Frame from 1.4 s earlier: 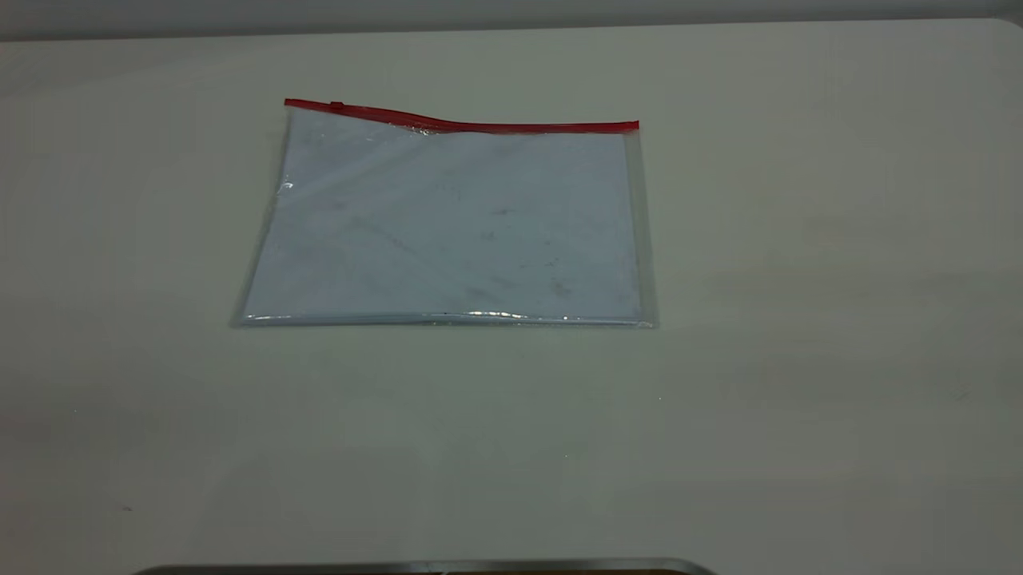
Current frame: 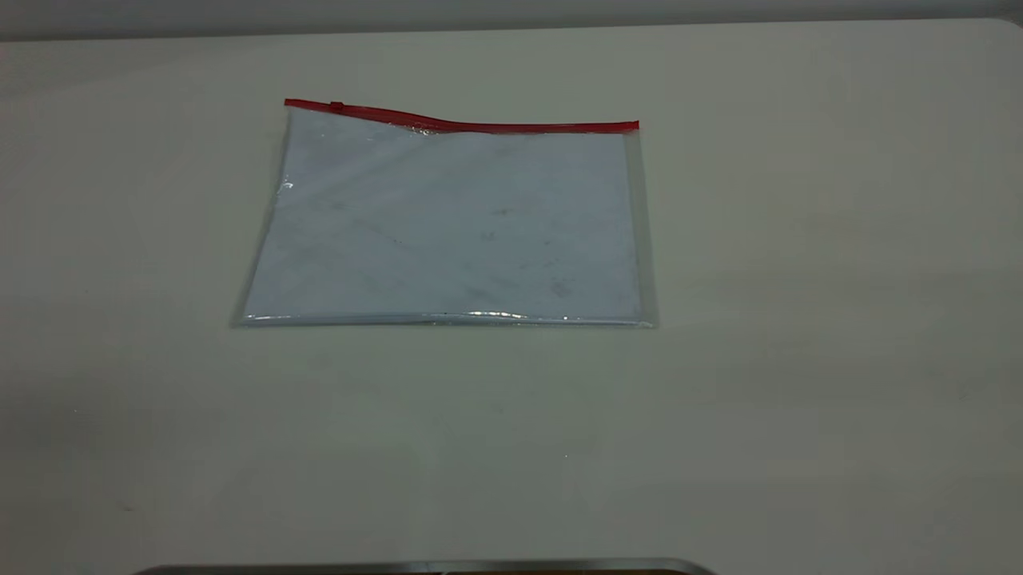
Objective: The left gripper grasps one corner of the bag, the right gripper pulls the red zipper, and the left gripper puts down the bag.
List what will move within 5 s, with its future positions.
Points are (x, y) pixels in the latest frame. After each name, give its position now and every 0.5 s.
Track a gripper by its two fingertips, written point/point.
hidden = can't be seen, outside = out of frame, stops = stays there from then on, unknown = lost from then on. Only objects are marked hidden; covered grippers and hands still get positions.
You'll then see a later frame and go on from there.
clear document bag with red zipper: (451, 222) (451, 222) (451, 222) (451, 222) (451, 222) (451, 222) (451, 221) (451, 212) (491, 224) (509, 231) (514, 233)
robot's left gripper: outside outside outside outside (9, 27)/(87, 29) (205, 108)/(254, 106) (293, 158)/(331, 151) (318, 134)/(321, 134) (381, 116)/(382, 120) (413, 109)/(413, 113) (416, 107)/(416, 111)
robot's right gripper: outside outside outside outside outside (547, 34)/(587, 31) (526, 47)/(567, 44) (536, 39)/(577, 31) (469, 42)/(501, 26) (424, 82)/(458, 72) (427, 72)/(461, 63)

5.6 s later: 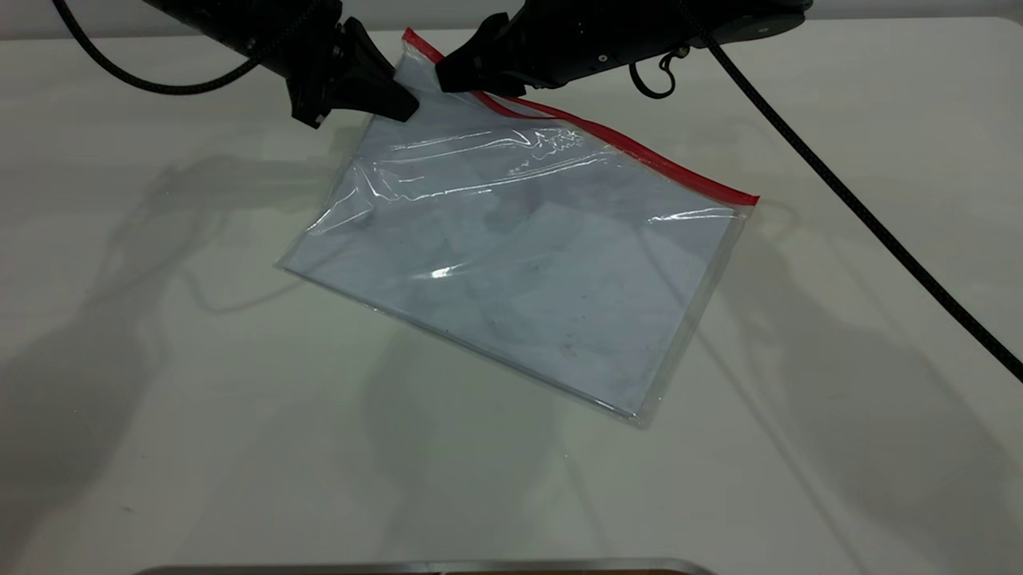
clear document bag with red zipper: (515, 233) (490, 224) (466, 215) (425, 200) (389, 173) (372, 151) (367, 137) (355, 111) (360, 100) (423, 197) (487, 293)
robot's left gripper: (418, 106)/(418, 109) (417, 106)/(417, 109) (404, 58)/(404, 61) (396, 3)/(396, 6) outside outside outside outside outside outside (428, 62)/(430, 60)
robot's right gripper: (435, 81)/(454, 76) (442, 76)/(445, 76) (450, 48)/(453, 48) (457, 35)/(459, 34) (457, 30)/(459, 29) (459, 27)/(462, 26) (465, 35)/(468, 34) (495, 112)/(498, 110) (573, 212)/(576, 210) (567, 131)/(584, 119) outside

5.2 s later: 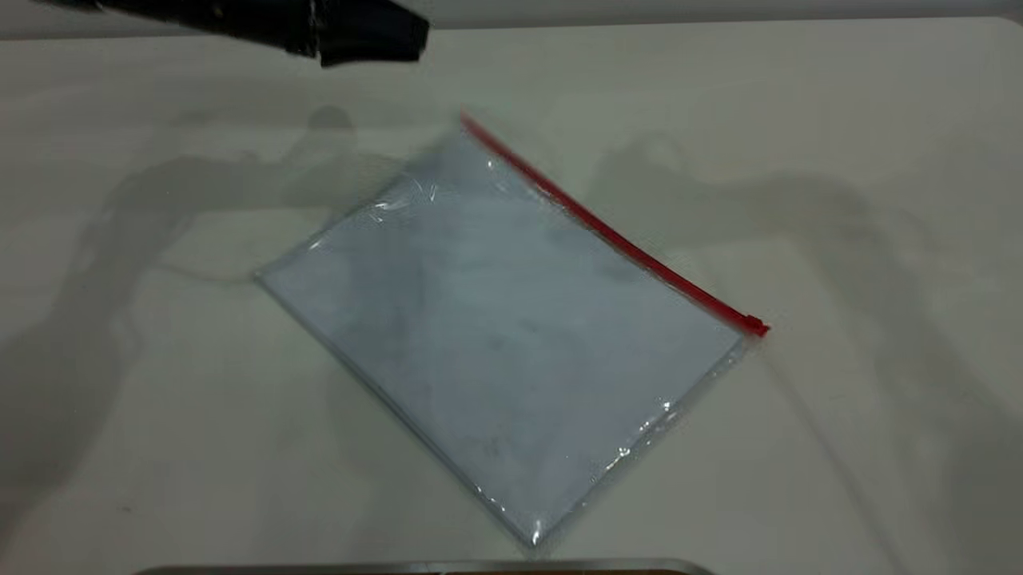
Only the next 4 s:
robot's left gripper: (425, 51)/(431, 39) outside outside outside outside outside outside outside outside

